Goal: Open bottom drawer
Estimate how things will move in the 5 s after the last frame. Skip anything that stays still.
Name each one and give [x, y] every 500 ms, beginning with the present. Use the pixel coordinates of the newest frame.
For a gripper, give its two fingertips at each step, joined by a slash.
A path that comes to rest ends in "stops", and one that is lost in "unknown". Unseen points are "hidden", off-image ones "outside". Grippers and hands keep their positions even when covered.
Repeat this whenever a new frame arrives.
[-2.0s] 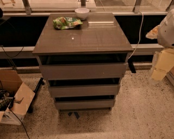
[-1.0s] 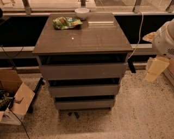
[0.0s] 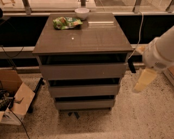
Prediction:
robot gripper with yellow fingers: [136, 50]/[134, 91] [128, 61]/[124, 97] [119, 76]/[113, 105] [118, 78]/[112, 106] [115, 82]/[108, 107] [113, 85]/[105, 107] [112, 88]/[104, 110] [111, 91]/[103, 111] [109, 93]/[102, 112] [107, 94]/[100, 113] [106, 94]/[99, 113]

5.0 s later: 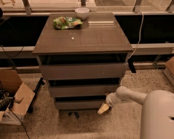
robot gripper with yellow fingers: [106, 94]/[99, 113] [106, 96]/[99, 112] [106, 96]/[99, 112] [106, 97]/[98, 111] [106, 97]/[98, 111] [105, 97]/[97, 111] [103, 98]/[95, 111] [103, 99]/[97, 109] [103, 101]/[99, 108] [103, 102]/[98, 110] [104, 103]/[98, 112]

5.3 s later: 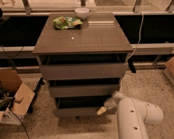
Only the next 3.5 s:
grey drawer: [85, 107] [85, 107] [85, 107] [85, 109] [85, 112] [85, 113] [85, 114] [85, 115]
robot gripper with yellow fingers: [104, 103]/[98, 114] [105, 105]/[100, 118] [107, 106]/[103, 122] [107, 108]/[105, 122] [108, 114]/[106, 123] [108, 116]/[106, 125] [107, 118]/[104, 131] [107, 120]/[103, 136]

